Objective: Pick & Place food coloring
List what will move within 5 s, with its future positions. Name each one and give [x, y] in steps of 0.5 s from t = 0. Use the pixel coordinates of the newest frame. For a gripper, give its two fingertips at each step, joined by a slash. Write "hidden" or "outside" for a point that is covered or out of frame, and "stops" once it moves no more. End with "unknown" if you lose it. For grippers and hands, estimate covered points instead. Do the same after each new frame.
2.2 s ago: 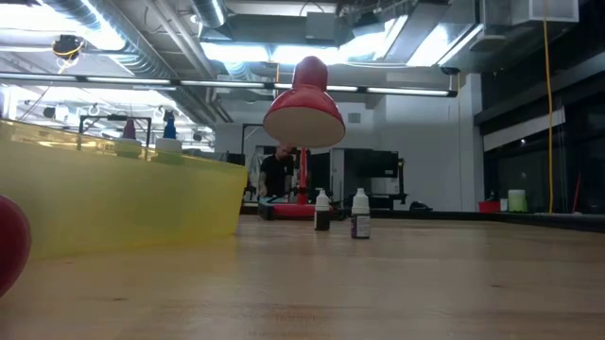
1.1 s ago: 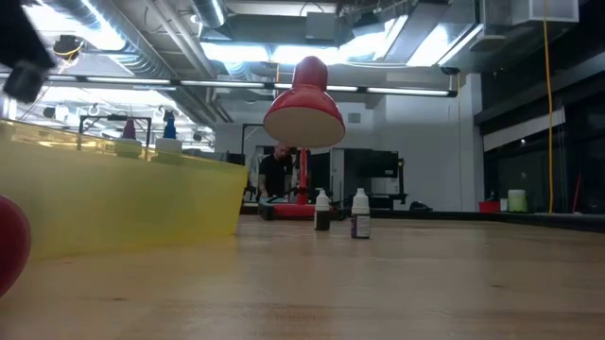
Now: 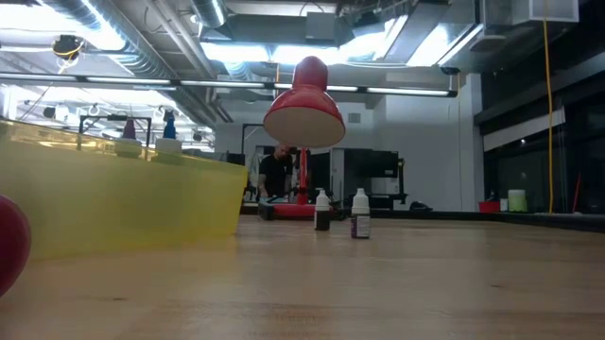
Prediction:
purple food coloring bottle with white cap: [360, 214] [360, 214] [360, 214] [360, 214] [360, 214] [360, 214] [360, 212] [358, 198] hidden hidden hidden
robot's left gripper: outside outside [52, 77]/[75, 56] [116, 30]/outside outside outside outside outside outside outside outside
robot's right gripper: outside outside [359, 52]/[371, 58] [396, 138]/[417, 150] [405, 206]/[418, 207] [365, 222]/[377, 219] [352, 228]/[362, 225] [355, 226]/[358, 226] [322, 117]/[324, 124] outside outside

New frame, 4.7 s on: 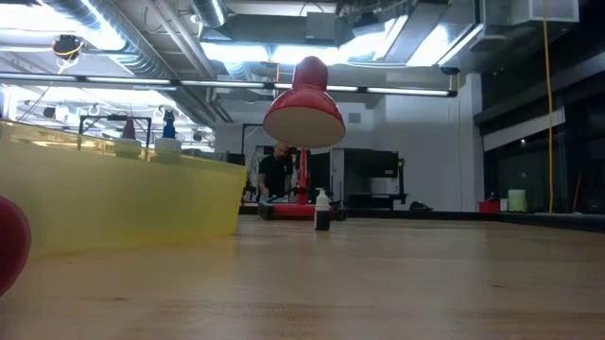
purple food coloring bottle with white cap: hidden hidden hidden hidden hidden [124, 25] [47, 109] hidden hidden hidden hidden
robot's left gripper: outside outside outside outside outside [135, 28]/[139, 21] [59, 115]/[64, 112] [6, 166]/[13, 165] outside/[3, 198] outside/[11, 195] [23, 150]/[43, 143]

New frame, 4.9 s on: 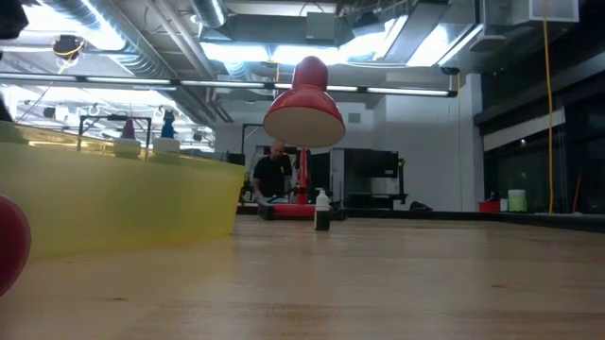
robot's left gripper: [13, 164]/[33, 160] [84, 72]/[98, 48] [133, 19]/outside outside outside outside outside outside stops
robot's right gripper: outside outside/[332, 16] [336, 107]/[358, 119] [363, 179]/[379, 182] [337, 212]/[347, 211] [322, 213]/[330, 212] [317, 209]/[325, 208] [321, 215]/[329, 214] [310, 223]/[318, 222] [317, 232]/[326, 230] [322, 234]/[327, 233]

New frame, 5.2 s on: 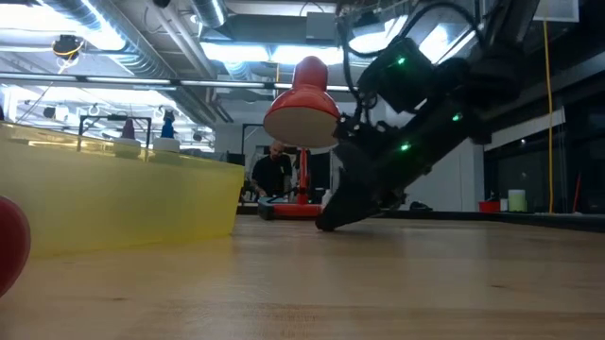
black food coloring bottle with white cap: [328, 211] [313, 107] hidden hidden hidden hidden hidden hidden hidden hidden [112, 41]
robot's left gripper: outside outside outside outside outside outside outside outside outside outside [120, 35]/[120, 27]
robot's right gripper: [322, 225]/[327, 225] [305, 124]/[309, 129] outside outside outside outside outside outside outside outside outside

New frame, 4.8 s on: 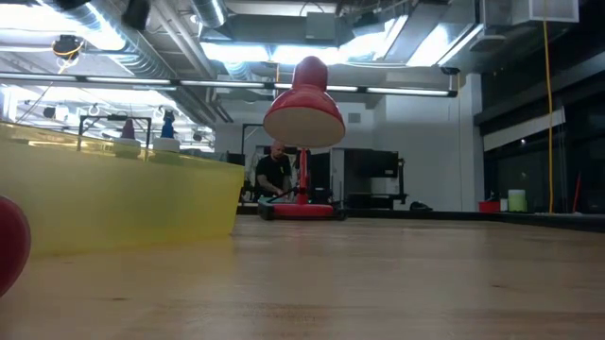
black food coloring bottle with white cap: [138, 8] [73, 90] hidden hidden hidden hidden hidden hidden hidden hidden hidden
robot's left gripper: [151, 1]/outside [75, 95]/[76, 89] [48, 165]/[49, 164] [16, 198]/[18, 197] [21, 165]/[26, 158] [43, 71]/[43, 42] [51, 9]/outside outside stops
robot's right gripper: outside outside outside outside outside outside outside outside/[129, 24] outside/[25, 148] outside/[49, 169] outside/[20, 217]

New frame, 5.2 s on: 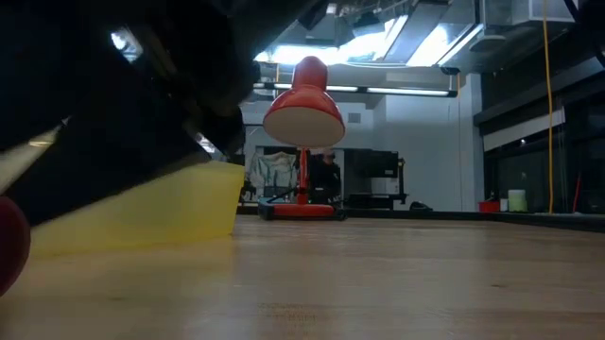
red food coloring bottle: [8, 246] [8, 246] [8, 246] [4, 224] [40, 150] hidden hidden hidden hidden hidden hidden
robot's right gripper: outside/[19, 223] outside/[18, 279] outside/[19, 275] outside outside/[59, 199] outside outside outside outside outside outside

